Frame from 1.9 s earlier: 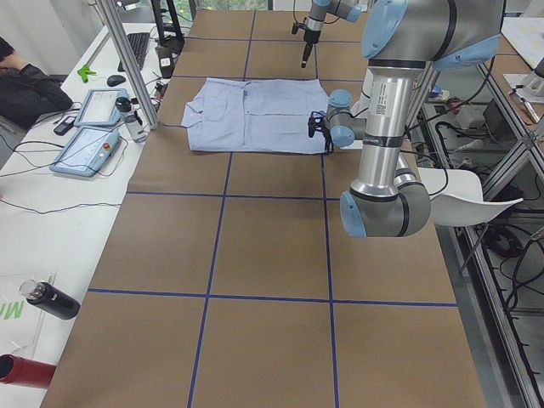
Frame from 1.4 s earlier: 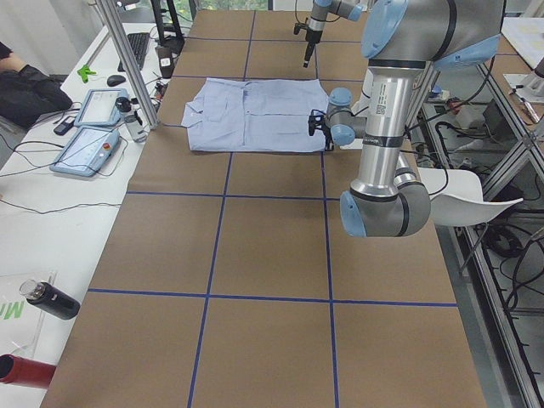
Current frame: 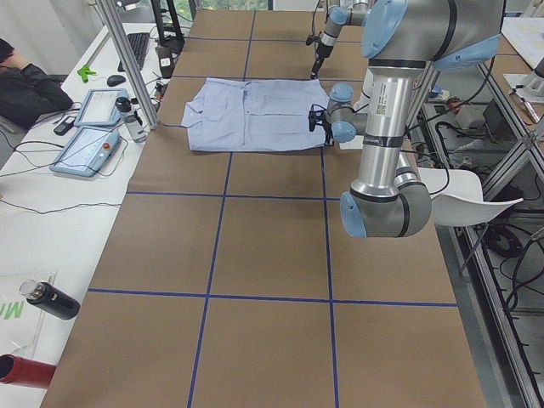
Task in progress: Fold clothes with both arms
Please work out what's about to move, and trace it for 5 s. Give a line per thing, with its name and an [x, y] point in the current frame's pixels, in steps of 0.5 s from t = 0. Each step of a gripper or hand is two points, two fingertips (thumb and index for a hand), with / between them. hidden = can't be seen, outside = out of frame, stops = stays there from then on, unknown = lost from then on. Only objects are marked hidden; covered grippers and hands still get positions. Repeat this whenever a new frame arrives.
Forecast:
light blue shirt: [256, 116] [256, 116] [256, 115] [261, 116] [269, 117] [269, 119] [263, 121] [257, 123] [252, 124] [250, 124] [248, 125]
robot's left gripper: [326, 145]/[326, 144] [327, 145]/[327, 145] [327, 145]/[327, 144] [331, 130]/[331, 129] [348, 104]/[348, 104] [323, 115]/[323, 114] [285, 119]/[285, 119] [263, 115]/[263, 115] [237, 124]/[237, 123] [221, 147]/[221, 147] [216, 156]/[216, 156]
robot's right gripper: [311, 79]/[314, 76] [314, 82]/[316, 79] [316, 81]/[316, 81] [321, 73]/[321, 73] [331, 56]/[331, 56] [313, 51]/[313, 51] [286, 57]/[286, 57] [261, 55]/[261, 55] [246, 58]/[246, 58] [238, 76]/[238, 76] [236, 80]/[236, 79]

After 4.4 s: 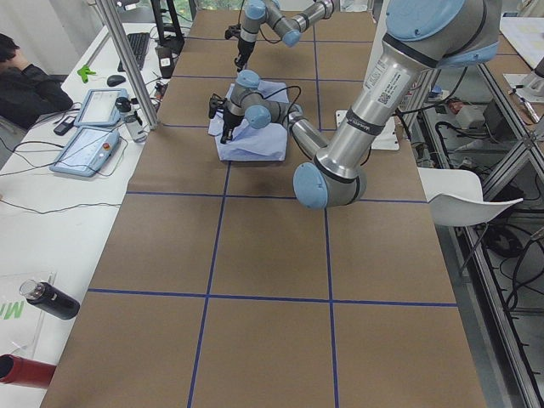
light blue shirt: [250, 124] [248, 125] [247, 126] [247, 126] [247, 126] [247, 126] [248, 127] [249, 130] [250, 134] [244, 138] [235, 143]
robot's left gripper: [223, 142]/[223, 142] [217, 156]/[217, 155] [216, 155]/[217, 154] [224, 158]/[229, 145] [252, 168]/[258, 150] [267, 167]/[270, 152] [273, 168]/[276, 155] [277, 165]/[278, 158] [278, 171]/[278, 171] [230, 191]/[230, 191] [187, 177]/[187, 176]

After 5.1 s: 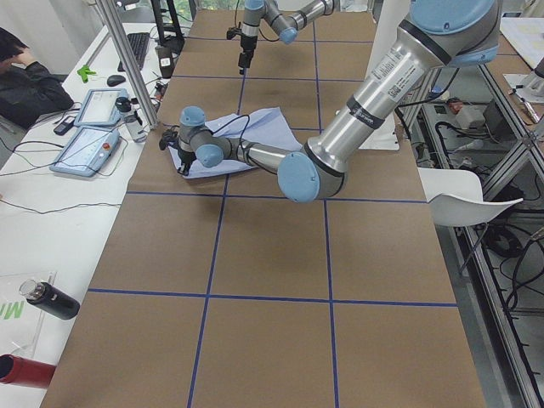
person's hand: [12, 61]/[14, 54] [12, 61]/[14, 54] [12, 61]/[14, 54] [12, 61]/[14, 54] [12, 61]/[14, 54] [12, 61]/[14, 54] [12, 61]/[14, 54] [10, 60]/[12, 51] [5, 56]/[5, 46] [2, 53]/[2, 42] [2, 51]/[2, 39]
robot's left gripper: [184, 173]/[184, 172] [190, 170]/[197, 158] [199, 168]/[207, 151] [201, 168]/[210, 150] [202, 168]/[210, 150] [202, 169]/[210, 151] [203, 169]/[211, 151] [204, 169]/[212, 151] stops
robot's right gripper: [242, 76]/[247, 70] [247, 90]/[255, 85] [257, 104]/[267, 99] [267, 112]/[276, 107] [273, 115]/[281, 111] [276, 115]/[280, 113] [282, 113]/[282, 113] [292, 114]/[292, 114] [293, 114]/[295, 113] [284, 109]/[289, 100] [278, 117]/[277, 103]

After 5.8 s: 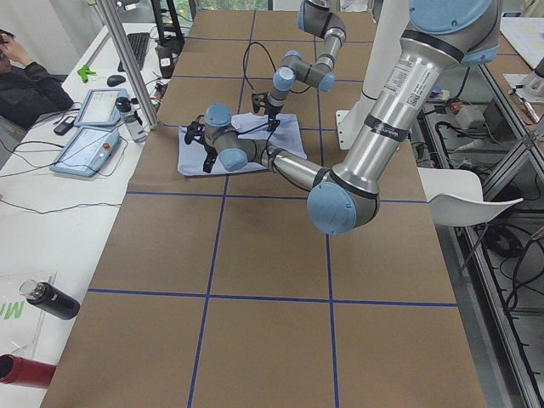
robot's right gripper: [269, 131]/[266, 115] [267, 127]/[263, 112] [268, 126]/[264, 110] [268, 124]/[263, 108] [264, 105]/[259, 90] [263, 95]/[258, 80] [253, 115]/[250, 100] [254, 129]/[252, 113] [256, 132]/[253, 116] [255, 131]/[252, 115] [254, 127]/[250, 112]

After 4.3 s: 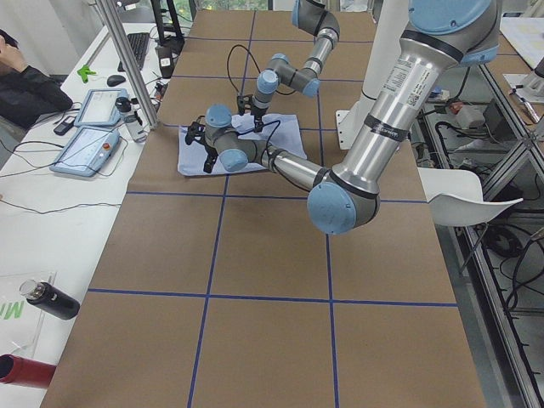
robot's left gripper: [210, 171]/[218, 153] [210, 171]/[218, 153] [211, 171]/[219, 153] [211, 170]/[219, 153] [229, 160]/[235, 142] [271, 154]/[273, 135] [291, 162]/[290, 144] [300, 163]/[298, 147] [302, 159]/[300, 151] [301, 156]/[301, 154] [301, 155]/[301, 154]
robot's right gripper: [256, 132]/[252, 116] [254, 130]/[251, 114] [253, 119]/[249, 103] [258, 94]/[253, 79] [263, 92]/[262, 78] [273, 102]/[277, 93] [276, 105]/[282, 97] [277, 105]/[282, 98] [277, 105]/[283, 98] [280, 108]/[287, 101] [287, 113]/[296, 107]

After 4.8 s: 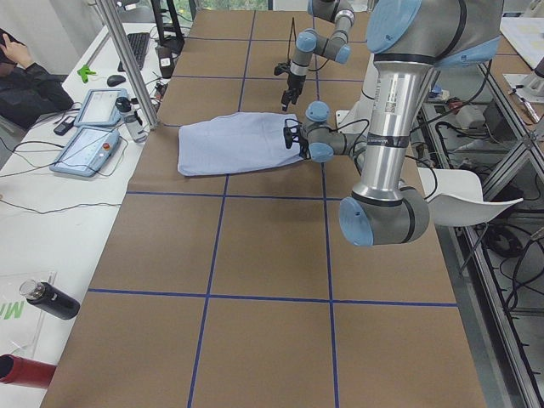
light blue shirt: [241, 145] [241, 144] [241, 144] [241, 144] [241, 144] [241, 144] [241, 144] [249, 136] [254, 137] [258, 140] [260, 142]
robot's left gripper: [301, 155]/[301, 155] [302, 153]/[301, 153] [302, 151]/[302, 151] [302, 151]/[302, 151] [302, 151]/[302, 151] [302, 151]/[302, 151] [303, 149]/[302, 149] [311, 134]/[311, 133] [323, 116]/[323, 115] [322, 124]/[322, 124] [302, 119]/[302, 119]
robot's right gripper: [284, 111]/[293, 104] [288, 116]/[297, 112] [288, 120]/[296, 116] [288, 122]/[295, 119] [289, 122]/[296, 119] [291, 123]/[293, 122] [291, 120]/[291, 120] [298, 100]/[298, 100] [310, 88]/[310, 88] [305, 100]/[305, 100] [294, 94]/[294, 94]

